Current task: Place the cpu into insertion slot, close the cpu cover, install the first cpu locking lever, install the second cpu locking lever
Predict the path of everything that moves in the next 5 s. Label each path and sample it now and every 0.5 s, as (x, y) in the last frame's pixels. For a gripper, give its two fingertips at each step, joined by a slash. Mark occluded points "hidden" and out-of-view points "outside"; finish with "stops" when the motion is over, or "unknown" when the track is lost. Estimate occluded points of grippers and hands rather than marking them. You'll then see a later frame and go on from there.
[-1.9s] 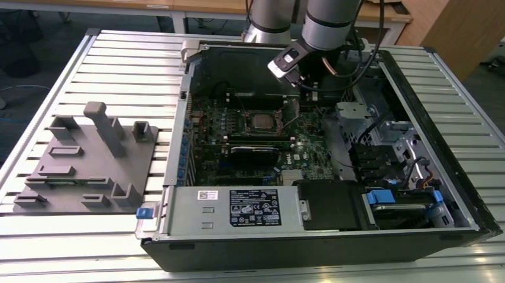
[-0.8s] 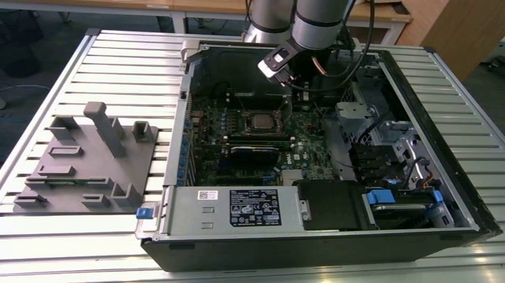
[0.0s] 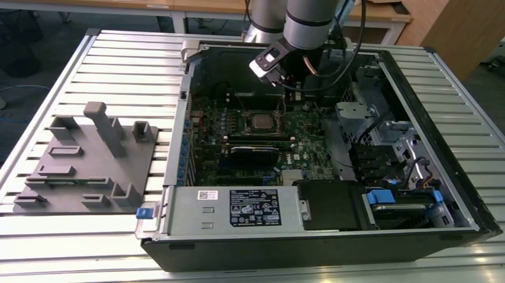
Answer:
metal CPU locking lever: (282, 114) (280, 114) (277, 114) (275, 114) stops
gripper: (287, 115)/(287, 115) (282, 115)/(282, 115) (277, 115)/(277, 115) (274, 115)/(274, 115) stops

